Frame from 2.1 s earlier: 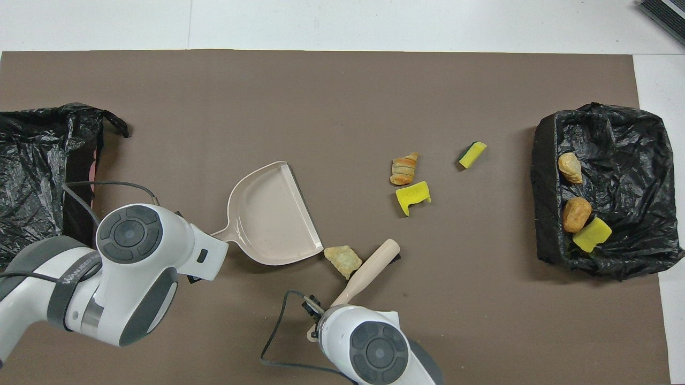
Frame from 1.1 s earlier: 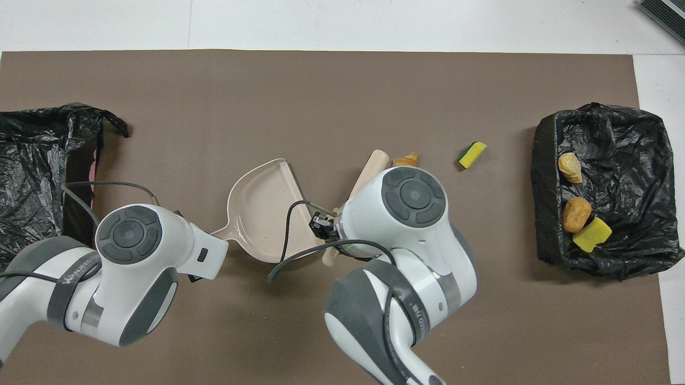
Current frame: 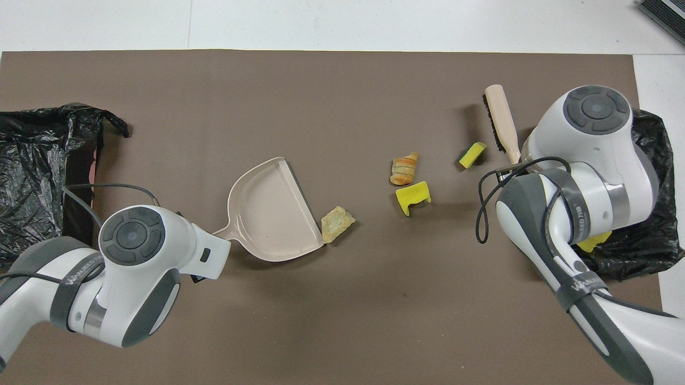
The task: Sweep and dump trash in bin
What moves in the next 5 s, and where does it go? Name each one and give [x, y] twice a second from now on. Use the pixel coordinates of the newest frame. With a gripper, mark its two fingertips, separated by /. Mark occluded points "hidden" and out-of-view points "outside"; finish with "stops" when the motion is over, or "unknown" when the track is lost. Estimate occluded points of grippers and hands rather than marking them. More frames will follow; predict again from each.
beige dustpan: [263, 213] [276, 218] [267, 219] [265, 220] [265, 220] [266, 220] [268, 219] [271, 220] [283, 225] stops
beige hand brush: [513, 149] [481, 178] [417, 195] [362, 215] [326, 235] [308, 247] [322, 231] [336, 234] [406, 237] [406, 244] [356, 245]
pale bread chunk: [337, 224] [342, 225] [342, 225] [330, 231] [310, 242] [294, 252] [301, 246] [304, 245] [312, 248] stops
golden pastry piece: [404, 169] [404, 169] [370, 180] [328, 193] [298, 206] [282, 216] [290, 221] [294, 222] [303, 225] [301, 224] [294, 222]
notched yellow sponge piece: [413, 197] [413, 197] [388, 215] hidden hidden [374, 225] hidden hidden [374, 225] [362, 226] [330, 231]
small yellow-green sponge piece: [472, 155] [450, 163] [394, 182] [342, 200] [302, 219] [275, 234] [267, 218] [269, 219] [279, 222] [277, 222] [271, 220]
robot's left gripper: [200, 254]/[194, 241] [213, 260]/[207, 248] [201, 263]/[194, 251] [204, 266]/[198, 253] [204, 266]/[198, 253] [205, 265]/[199, 252] [207, 264]/[201, 252] [218, 267]/[212, 255] [219, 267]/[213, 255] [222, 270]/[215, 257] [226, 275]/[219, 263]
robot's right gripper: [529, 184]/[517, 187] [497, 207]/[486, 210] [430, 228]/[420, 232] [377, 250]/[367, 253] [338, 278]/[328, 283] [340, 281]/[329, 286] [350, 279]/[338, 284] [410, 275]/[399, 278] [452, 273]/[440, 275] [417, 285]/[406, 286] [363, 285]/[352, 286]

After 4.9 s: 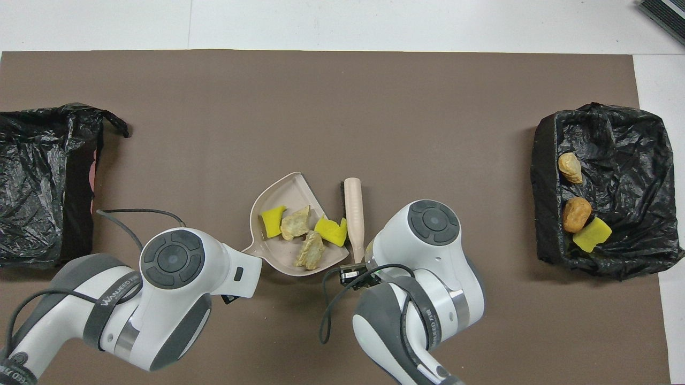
beige dustpan: [287, 228] [283, 227] [253, 210] [231, 204] [212, 200] [175, 187] [40, 178] [7, 198] hidden hidden hidden
beige hand brush: [358, 245] [346, 248] [326, 244] [312, 241] [308, 247] [313, 269] [308, 311] [314, 312] stops
pale bread chunk: [310, 251] [305, 250] [274, 229] [253, 218] [232, 212] [194, 195] [57, 181] hidden hidden hidden [9, 186]
golden pastry piece: [295, 222] [287, 222] [255, 203] [231, 195] [210, 189] [172, 174] [31, 160] hidden hidden hidden [7, 160]
notched yellow sponge piece: [332, 231] [320, 232] [294, 217] [274, 204] [255, 195] [219, 175] [79, 157] [13, 203] [6, 208] [10, 202] [24, 193]
small yellow-green sponge piece: [272, 220] [266, 216] [234, 201] [209, 197] [188, 195] [147, 182] [7, 176] hidden hidden hidden hidden
robot's left gripper: [227, 275]/[220, 263] [215, 272]/[206, 261] [197, 264]/[187, 254] [186, 268]/[175, 259] [162, 264]/[150, 256] [84, 254]/[70, 250] outside outside outside outside outside
robot's right gripper: [368, 284]/[357, 285] [341, 292]/[329, 295] [333, 288]/[322, 291] [325, 282]/[313, 285] [331, 297]/[319, 302] [325, 342]/[313, 343] [317, 358]/[305, 359] [322, 356]/[311, 357] [324, 354]/[309, 356] [327, 342]/[298, 343] [360, 288]/[317, 281]

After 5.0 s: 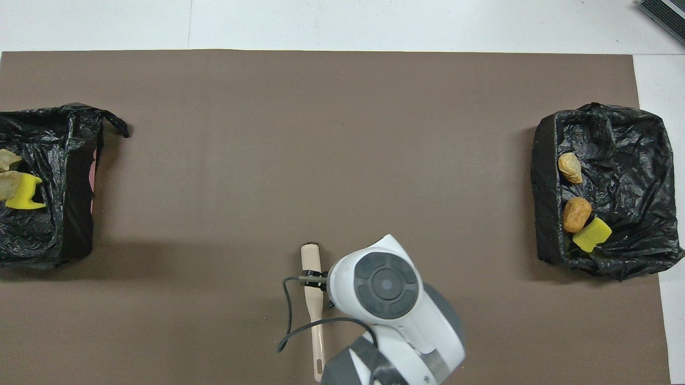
beige dustpan: hidden hidden hidden [21, 137] [42, 106] [206, 126] [295, 138] [313, 141] [321, 142] [328, 144] [329, 144]
robot's left gripper: outside outside outside outside [98, 189]/[79, 185] [250, 203]/[233, 203] [315, 202]/[300, 204] [337, 208]/[324, 209] [331, 203]/[318, 203] [330, 188]/[300, 188] [287, 182]/[241, 184]
robot's right gripper: [362, 287]/[319, 279] [448, 236]/[399, 224] [528, 199]/[472, 189] [582, 173]/[519, 166] [606, 182]/[543, 178] [614, 183]/[552, 179] stops

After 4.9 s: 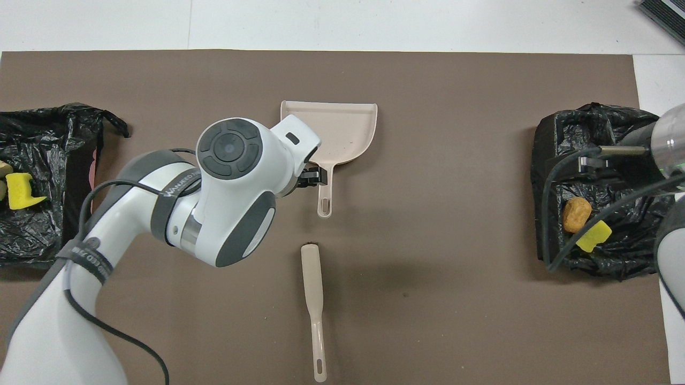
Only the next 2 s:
robot's left gripper: [296, 181]/[251, 184] [220, 189]/[170, 189] [137, 180]/[85, 183] [93, 179]/[36, 183] [64, 180]/[0, 186]

